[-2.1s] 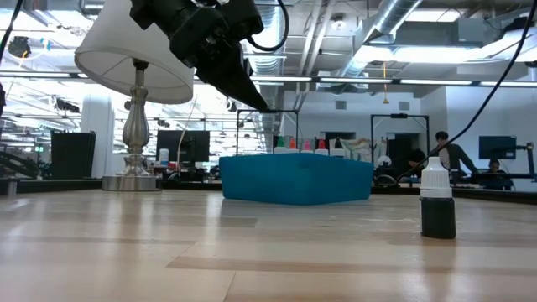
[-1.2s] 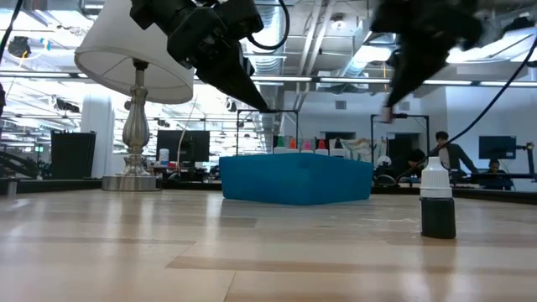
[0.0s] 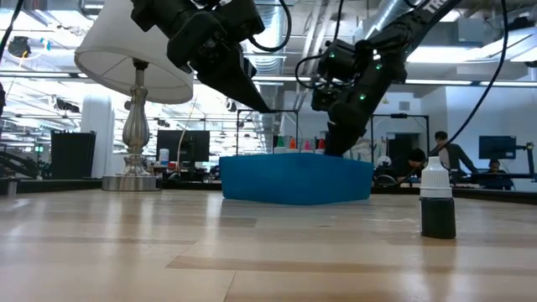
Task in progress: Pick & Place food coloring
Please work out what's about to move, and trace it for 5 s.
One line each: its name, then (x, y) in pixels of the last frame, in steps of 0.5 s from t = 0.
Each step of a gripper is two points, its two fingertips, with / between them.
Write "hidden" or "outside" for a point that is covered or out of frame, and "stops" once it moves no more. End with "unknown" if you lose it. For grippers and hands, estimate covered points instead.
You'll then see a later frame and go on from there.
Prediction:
robot's left gripper: (265, 110)/(264, 110) (264, 111)/(263, 110) (264, 111)/(263, 110) (264, 111)/(263, 110) (264, 111)/(263, 110) (264, 111)/(263, 110) (251, 113)/(248, 112) (179, 77)/(171, 70) (32, 75)/(10, 63) (31, 130)/(8, 124) (53, 141)/(29, 135)
robot's right gripper: (323, 165)/(323, 165) (325, 168)/(325, 168) (327, 172)/(328, 172) (329, 173)/(329, 173) (327, 172)/(327, 172) (322, 159)/(323, 160) (346, 105)/(343, 108) (397, 77)/(387, 83) (399, 66)/(386, 73) (403, 54)/(389, 63) (400, 59)/(387, 67)

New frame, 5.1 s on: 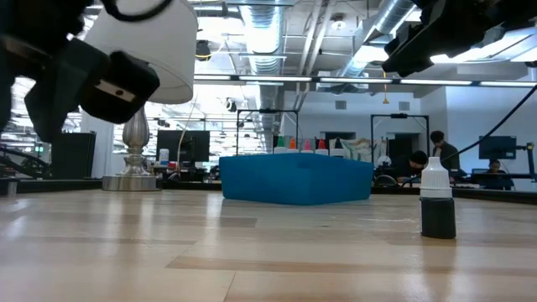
dark food coloring bottle with white cap: hidden hidden hidden hidden (141, 185) (160, 125) (120, 154) (108, 164) (95, 173) (83, 183) (83, 183)
robot's left gripper: (52, 137)/(13, 129) (14, 209)/outside (4, 256)/outside outside (131, 196)/(114, 198) (153, 127)/(143, 129) (109, 144)/(100, 144) (68, 162)/(59, 161) (74, 163)/(56, 162) (103, 129)/(87, 129) (132, 54)/(123, 51)
robot's right gripper: (400, 60)/(387, 68) (402, 62)/(389, 70) (403, 63)/(390, 71) (403, 63)/(390, 71) (404, 64)/(391, 73) (405, 65)/(392, 73) (405, 65)/(391, 73) (404, 64)/(391, 73) (404, 64)/(391, 73) (406, 66)/(392, 74) (407, 68)/(394, 76)

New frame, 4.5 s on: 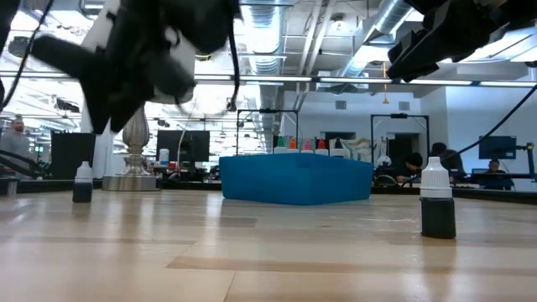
robot's left gripper: (103, 129)/(87, 129) (132, 54)/(123, 51) (113, 94)/(104, 91) (97, 136)/(88, 134) (97, 136)/(88, 134) (97, 136)/(88, 134) (91, 140)/(81, 138) (91, 153)/(82, 154) (87, 169)/(78, 172) stops

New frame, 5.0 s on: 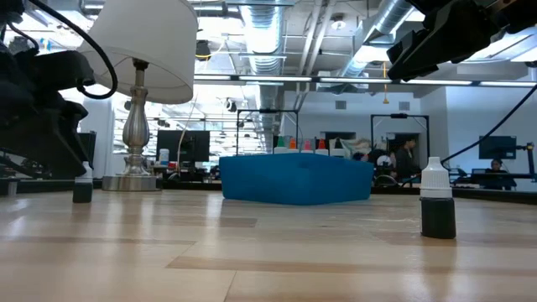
dark food coloring bottle with white cap: (83, 183) (84, 183) (113, 160) (160, 123) (210, 97) (253, 110) hidden hidden hidden hidden hidden
robot's left gripper: (90, 170)/(83, 173) (87, 171)/(83, 173) (91, 168)/(88, 169) (143, 127)/(142, 127) (210, 78)/(210, 76) (247, 102)/(248, 100) (289, 130)/(290, 129) (281, 149)/(282, 149) (278, 165)/(279, 164) stops

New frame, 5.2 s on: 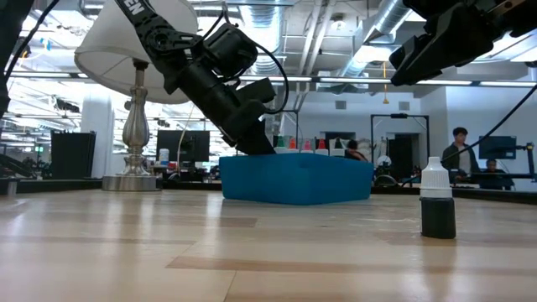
dark food coloring bottle with white cap: (437, 200) (437, 200) (437, 200) (437, 200) (437, 200) (437, 200) (437, 200) (437, 200) (438, 200) (441, 199) (379, 138)
robot's left gripper: (277, 165)/(278, 165) (279, 163)/(280, 163) (284, 168)/(285, 167) (295, 162)/(296, 160) (282, 58)/(280, 54) (260, 36)/(255, 30) (233, 63)/(226, 58) (228, 75)/(221, 70) stops
robot's right gripper: (411, 75)/(397, 82) (410, 75)/(397, 82) (411, 75)/(397, 82) (411, 78)/(398, 85) (437, 66)/(420, 77) (465, 66)/(435, 80) (450, 117)/(420, 128) (451, 170)/(422, 176) (447, 174)/(418, 179) (437, 175)/(426, 177) (379, 122)/(371, 125)

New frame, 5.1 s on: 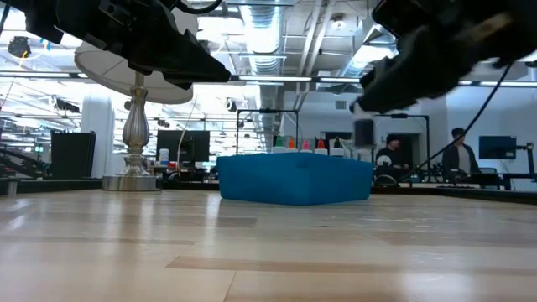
dark food coloring bottle with white cap: (363, 123) (335, 121) (341, 140) hidden hidden hidden hidden hidden hidden hidden hidden
robot's left gripper: (228, 76)/(223, 71) (229, 75)/(223, 71) (229, 75)/(223, 70) (229, 74)/(223, 70) (229, 74)/(223, 70) (229, 74)/(224, 70) (231, 75)/(225, 72) (232, 74)/(227, 70) (243, 58)/(237, 51) (358, 52)/(353, 46) (366, 99)/(360, 95)
robot's right gripper: (364, 108)/(358, 111) (331, 113)/(331, 114) (340, 138)/(341, 138) (343, 162)/(344, 162) (347, 167)/(350, 167) (343, 144)/(346, 145) (373, 92)/(371, 95) (452, 71)/(439, 80) (531, 58)/(509, 71) outside outside

